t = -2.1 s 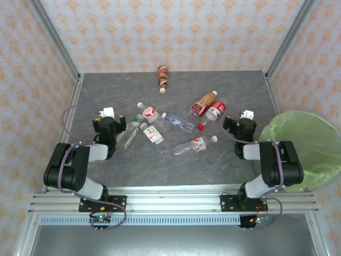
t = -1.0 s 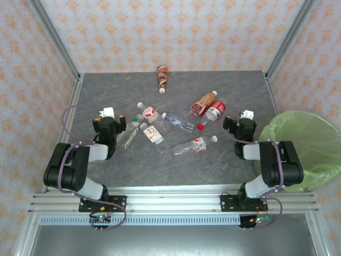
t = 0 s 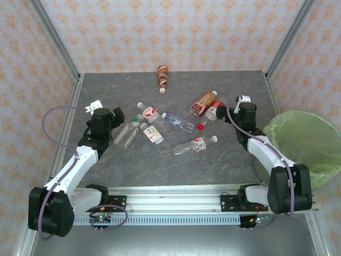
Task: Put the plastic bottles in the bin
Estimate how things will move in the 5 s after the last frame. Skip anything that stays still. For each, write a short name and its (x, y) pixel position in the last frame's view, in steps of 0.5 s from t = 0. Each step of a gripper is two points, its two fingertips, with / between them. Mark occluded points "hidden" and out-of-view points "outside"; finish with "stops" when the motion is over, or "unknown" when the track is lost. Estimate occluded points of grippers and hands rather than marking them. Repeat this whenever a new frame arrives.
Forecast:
clear water bottle with red label: (194, 146) (194, 146) (194, 146) (194, 146) (197, 147) (199, 149) (202, 144) (205, 139) (229, 129) (265, 117) (302, 105)
robot's left gripper: (98, 118)/(116, 110) (105, 137)/(123, 129) (110, 138)/(127, 130) (111, 137)/(128, 129) (110, 138)/(127, 129) (109, 137)/(126, 127) (109, 138)/(126, 127) (110, 138)/(126, 127) (112, 135)/(128, 124) (114, 134)/(130, 124) (116, 133)/(132, 122)
robot's right gripper: (221, 107)/(239, 111) (212, 116)/(227, 125) (202, 128)/(217, 141) (191, 136)/(203, 150) (194, 142)/(204, 155) (197, 147)/(204, 154) (199, 143)/(206, 149) (201, 133)/(208, 137) (203, 110)/(212, 112) (256, 87)/(268, 91) (300, 99)/(311, 106)

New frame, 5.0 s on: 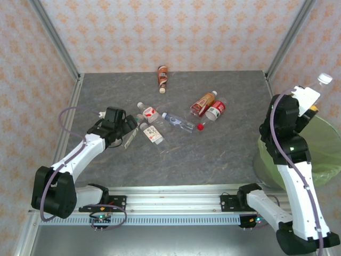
clear water bottle with red label: (302, 105) (297, 110) (292, 116) (289, 116) (278, 148) (277, 151) stops
clear bottle with green label: (129, 133) (129, 133) (129, 133) (129, 133) (129, 133) (129, 133) (129, 133) (130, 132) (132, 132) (132, 131) (132, 125)
bin with green liner: (299, 150) (297, 148) (294, 146) (290, 142) stops
robot's left gripper: (116, 133)/(132, 122) (118, 130)/(134, 120) (118, 131)/(134, 121) (118, 131)/(134, 121) (118, 131)/(134, 121) (113, 130)/(130, 121) (108, 131)/(127, 125) (110, 137)/(129, 134) (119, 142)/(138, 141) (125, 146)/(139, 146) (126, 141)/(137, 142)
robot's right gripper: (301, 99)/(312, 106) (297, 118)/(306, 125) (285, 113)/(295, 121) (280, 111)/(291, 120) (283, 110)/(301, 126) (284, 103)/(305, 120) (244, 93)/(264, 101) (226, 96)/(244, 98) (219, 102)/(236, 104) (208, 98)/(223, 100) (195, 99)/(210, 100)

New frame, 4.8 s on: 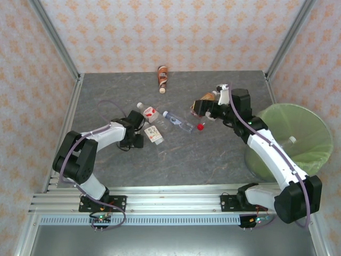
clear bottle with green label: (133, 130) (132, 117) (148, 107) (165, 112) (175, 113) (180, 112) (188, 112) (199, 113) (221, 102) (259, 99) hidden
robot's left gripper: (128, 144)/(139, 144) (128, 134)/(139, 134) (147, 124)/(156, 124) (166, 131)/(173, 133) (175, 131)/(181, 133) (178, 129)/(184, 132) (173, 121)/(184, 127) (145, 111)/(163, 111) (128, 114)/(147, 108) (137, 115)/(155, 111) (142, 112)/(160, 110)
robot's right gripper: (195, 103)/(210, 104) (196, 96)/(210, 101) (195, 96)/(208, 103) (179, 101)/(188, 107) (173, 94)/(178, 98) (177, 94)/(180, 96) (187, 93)/(191, 94) (199, 93)/(205, 94) (225, 80)/(234, 81) (263, 76)/(275, 77) (296, 81)/(307, 85)

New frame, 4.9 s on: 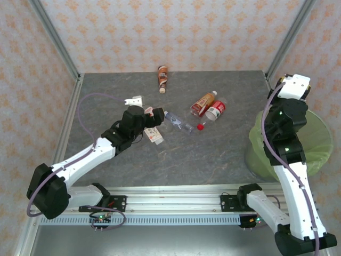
robot's left gripper: (141, 112)/(160, 110) (144, 108)/(163, 105) (141, 112)/(159, 109) (139, 114)/(158, 111) (139, 116)/(158, 112) (137, 124)/(155, 118) (137, 134)/(155, 127) (142, 141)/(160, 136) (149, 146)/(167, 141) (150, 148)/(168, 144) (151, 152)/(165, 149)
robot's right gripper: (290, 78)/(302, 82) (298, 97)/(308, 100) (283, 113)/(292, 115) (277, 116)/(294, 118) (277, 113)/(299, 118) (274, 103)/(299, 113) (251, 86)/(273, 94) (210, 86)/(232, 89) (195, 91)/(216, 92) (194, 92)/(214, 94) (194, 95)/(214, 97)

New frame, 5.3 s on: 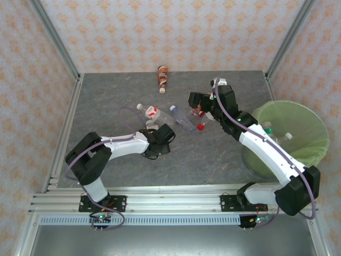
square clear bottle with white label: (156, 138) (154, 135) (156, 127) (166, 114) (173, 109) (181, 109) (182, 108) (183, 108) (185, 109) (189, 109) (201, 107)
robot's left gripper: (152, 151)/(164, 148) (151, 148)/(164, 146) (153, 141)/(165, 140) (159, 128)/(171, 132) (168, 121)/(180, 127) (171, 121)/(182, 128) (172, 120)/(183, 127) (172, 120)/(185, 127) (163, 112)/(180, 120) (144, 112)/(163, 115) (124, 118)/(144, 112)
robot's right gripper: (193, 95)/(213, 97) (194, 98)/(213, 100) (194, 96)/(212, 101) (182, 99)/(196, 103) (174, 97)/(185, 100) (174, 99)/(181, 101) (176, 99)/(181, 100) (177, 98)/(182, 99) (181, 99)/(187, 100) (185, 100)/(192, 100) (197, 95)/(204, 94)

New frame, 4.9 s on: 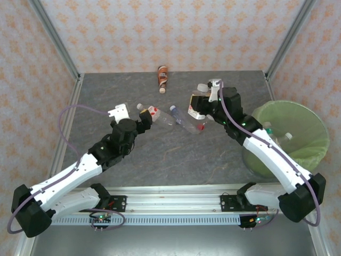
square clear bottle with white label: (197, 108) (216, 101) (256, 93) (286, 101) hidden (282, 128) hidden hidden (283, 140) stops
robot's left gripper: (125, 116)/(145, 111) (125, 120)/(145, 113) (129, 120)/(148, 114) (132, 120)/(152, 114) (134, 118)/(154, 113) (135, 119)/(154, 113) (135, 119)/(155, 113) (135, 120)/(154, 113) (141, 120)/(159, 114) (140, 120)/(159, 114) (138, 122)/(156, 115)
robot's right gripper: (193, 98)/(200, 97) (213, 89)/(222, 88) (248, 76)/(260, 76) (286, 82)/(299, 86) (295, 103)/(305, 110) (286, 109)/(305, 119) (279, 103)/(302, 113) (263, 92)/(288, 100) (210, 85)/(233, 85) (186, 108)/(202, 104) (186, 121)/(197, 118)

